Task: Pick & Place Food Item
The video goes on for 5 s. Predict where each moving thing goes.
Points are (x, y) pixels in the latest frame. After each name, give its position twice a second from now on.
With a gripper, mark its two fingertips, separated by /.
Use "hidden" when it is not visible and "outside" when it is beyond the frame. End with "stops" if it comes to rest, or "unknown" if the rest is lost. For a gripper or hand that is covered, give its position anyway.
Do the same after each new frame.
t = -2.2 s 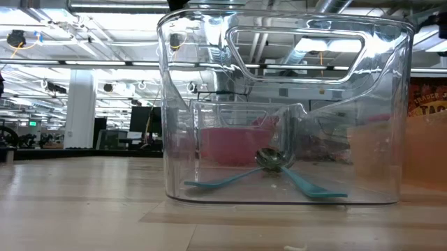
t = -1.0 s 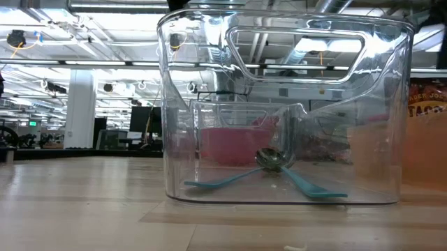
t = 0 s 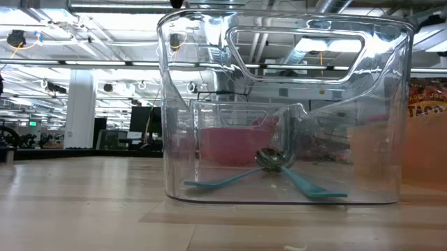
glass spice jar: hidden hidden hidden hidden hidden (21, 159) (47, 159) (32, 161) (38, 160) (44, 160) (40, 160)
robot's left gripper: outside outside outside outside outside outside (25, 172)/outside (69, 105)/outside (71, 149)/outside (73, 162)/(7, 174) (48, 172)/outside

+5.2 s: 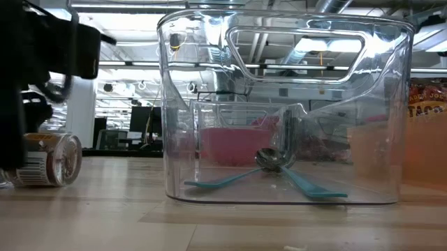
glass spice jar: (38, 160) (30, 161) (29, 161) (35, 160) (33, 160) (29, 161) (31, 161) (32, 160) (47, 143) (94, 76) (143, 3)
robot's left gripper: (19, 181)/(0, 171) (11, 166)/(24, 139) (65, 92)/outside (94, 101)/(21, 119) (89, 124)/(24, 144) (59, 109)/outside (33, 128)/outside (27, 173)/outside (35, 180)/(9, 173) (102, 76)/(107, 41) outside

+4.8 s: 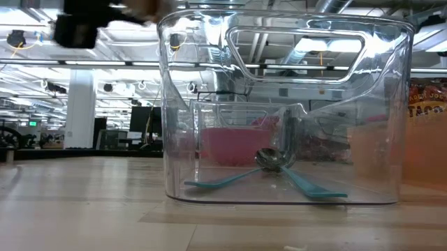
robot's left gripper: (150, 23)/outside outside outside outside outside outside outside outside outside outside outside

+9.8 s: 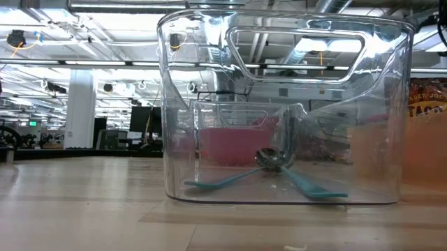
robot's left gripper: outside outside outside outside outside outside outside outside/(48, 158) (54, 114)/(76, 61) outside (60, 95)/(109, 68)

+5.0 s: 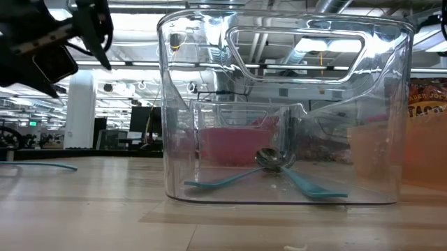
teal-handled utensil: (21, 165) (21, 165) (21, 165) (21, 165) (21, 165) (21, 165) (33, 151) (27, 64) hidden hidden hidden
robot's left gripper: (60, 95)/(109, 68) (150, 54)/(164, 18) (147, 20)/outside (62, 83)/(22, 65) outside outside outside (55, 72)/(55, 72) outside outside (260, 36)/(260, 36)

